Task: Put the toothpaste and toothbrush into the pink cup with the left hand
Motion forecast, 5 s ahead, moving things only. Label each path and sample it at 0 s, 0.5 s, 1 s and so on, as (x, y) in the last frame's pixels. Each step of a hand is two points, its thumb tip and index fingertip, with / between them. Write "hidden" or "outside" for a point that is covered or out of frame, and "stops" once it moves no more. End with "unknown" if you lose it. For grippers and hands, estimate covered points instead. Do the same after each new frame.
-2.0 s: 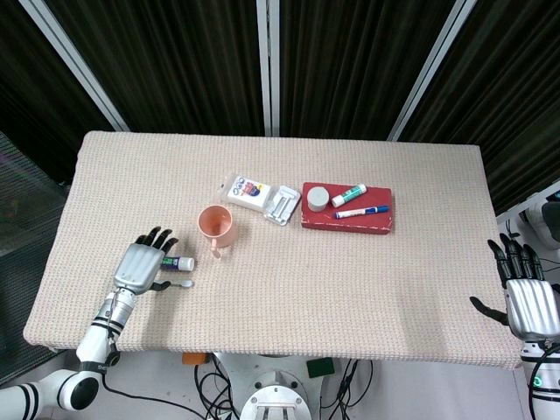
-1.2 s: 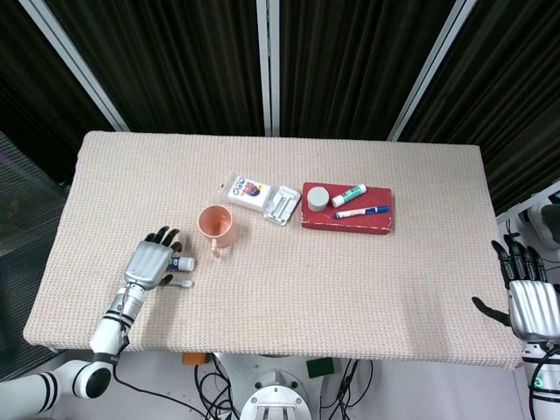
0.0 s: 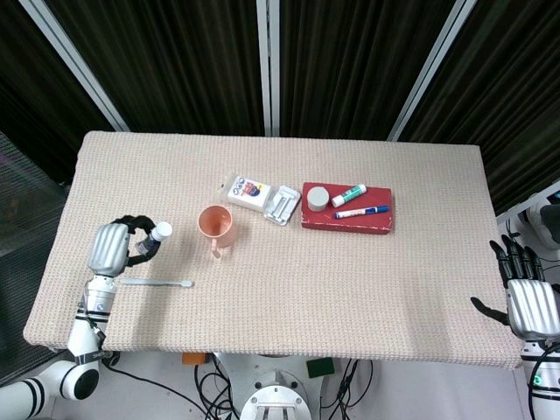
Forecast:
purple toothpaste tube with white cap: (152, 239) (179, 214) (204, 206) (209, 218) (211, 223) (209, 222) (210, 227) (214, 228) stops
left robot hand: (158, 242)/(154, 230) (181, 216)/(172, 201) (205, 208)/(196, 192) (212, 219)/(204, 203) (214, 225)/(208, 205) (211, 225)/(207, 204) (215, 229)/(215, 207) (218, 229)/(219, 206) (206, 225)/(207, 199) (165, 231)/(167, 205) (151, 281)/(160, 260)
right robot hand: (472, 298)/(491, 241) (475, 296)/(497, 239) (480, 295)/(503, 239) (481, 294)/(505, 238) (478, 293)/(501, 237) (478, 294)/(501, 238) (476, 294)/(500, 239) (477, 295)/(501, 239) (478, 293)/(503, 237) (481, 290)/(508, 234) (482, 290)/(509, 234)

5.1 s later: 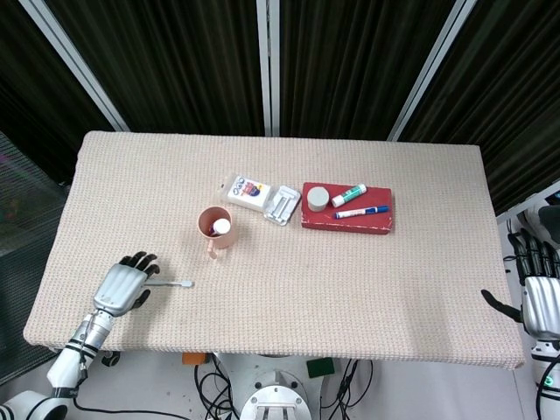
white toothbrush: (157, 283) (157, 283) (157, 283) (156, 283) (155, 283) (155, 281) (155, 276) (152, 253) (154, 205) (186, 194) (204, 203)
left robot hand: (149, 291)/(158, 270) (151, 289)/(157, 275) (151, 289)/(156, 277) (149, 286)/(153, 278) (149, 285)/(152, 278) (150, 283)/(152, 276) (151, 278)/(152, 270) (148, 257)/(148, 250) (155, 212)/(155, 204) (187, 203)/(187, 198) (204, 211)/(203, 206)

